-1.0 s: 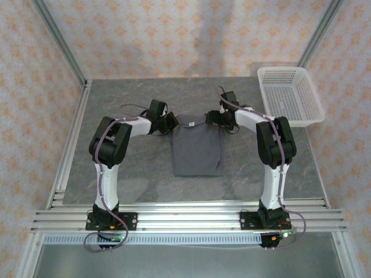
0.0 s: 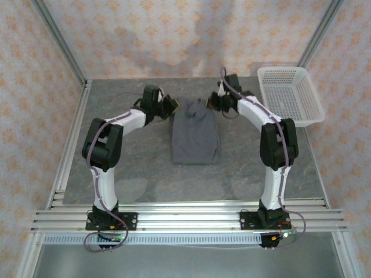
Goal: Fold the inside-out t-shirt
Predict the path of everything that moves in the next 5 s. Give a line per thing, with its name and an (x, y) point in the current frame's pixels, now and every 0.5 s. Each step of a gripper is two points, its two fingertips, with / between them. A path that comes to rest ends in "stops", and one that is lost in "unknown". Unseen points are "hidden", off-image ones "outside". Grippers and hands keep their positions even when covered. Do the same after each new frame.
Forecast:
dark gray t-shirt: (195, 132) (194, 129) (192, 125) (191, 123) (191, 123) (190, 121) (190, 120) (193, 120) (198, 119) (189, 118) (165, 112)
robot's left gripper: (178, 105)/(178, 105) (167, 83)/(167, 83) (171, 140)/(171, 140) (175, 105)/(175, 105) (175, 113)/(177, 112) (174, 95)/(177, 93) (178, 108)/(182, 106) (177, 102)/(182, 99) (165, 114)/(173, 109) (143, 107)/(157, 101) (137, 129)/(152, 121)
robot's right gripper: (208, 105)/(208, 105) (208, 94)/(208, 94) (205, 138)/(205, 138) (212, 112)/(212, 112) (209, 115)/(212, 117) (205, 105)/(211, 108) (210, 112)/(215, 114) (199, 103)/(205, 105) (214, 118)/(223, 122) (211, 116)/(226, 125) (165, 103)/(178, 110)

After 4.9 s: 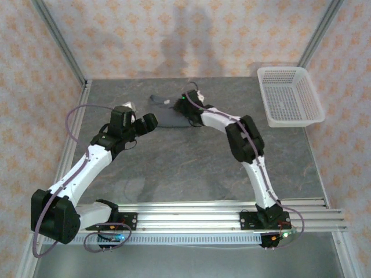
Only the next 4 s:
dark gray t-shirt: (169, 113) (146, 110) (126, 106) (120, 100) (114, 94) (108, 89) stops
robot's left gripper: (138, 126)/(154, 119) (129, 134)/(140, 123) (133, 121)/(139, 109) (136, 108)/(140, 95) (121, 99)/(124, 86) (115, 99)/(121, 83) (100, 122)/(118, 110) (105, 135)/(126, 130) (112, 131)/(132, 129)
robot's right gripper: (178, 107)/(191, 114) (140, 98)/(156, 106) (205, 76)/(222, 88) (218, 90)/(236, 102) (218, 94)/(236, 106) (228, 94)/(247, 106) (257, 133)/(277, 141) (257, 132)/(276, 139) (256, 127)/(275, 134)

